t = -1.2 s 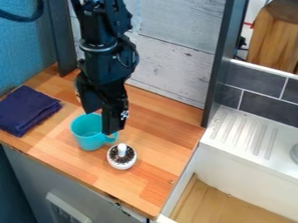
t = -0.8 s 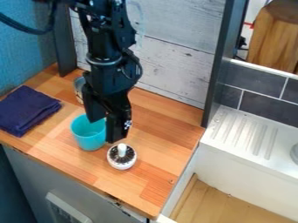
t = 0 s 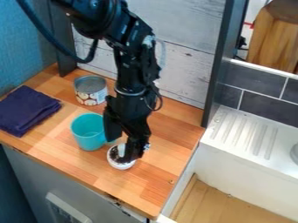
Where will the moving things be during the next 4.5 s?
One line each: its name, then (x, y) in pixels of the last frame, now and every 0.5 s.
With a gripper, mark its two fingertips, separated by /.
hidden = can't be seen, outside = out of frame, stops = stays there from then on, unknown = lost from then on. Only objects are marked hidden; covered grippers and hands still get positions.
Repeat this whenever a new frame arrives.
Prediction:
white and brown toy mushroom: (122, 157) (123, 157) (125, 160) (138, 150) (157, 132) (172, 117) (175, 116) (175, 117) (173, 119) (173, 119)
black robot gripper: (112, 140)/(129, 161) (117, 146)/(133, 165) (120, 155)/(130, 164) (133, 147)/(139, 152) (153, 129)/(158, 134) (169, 115)/(174, 119) (171, 114)/(178, 118) (157, 109)/(169, 117) (134, 101)/(152, 116) (79, 110)/(98, 128)

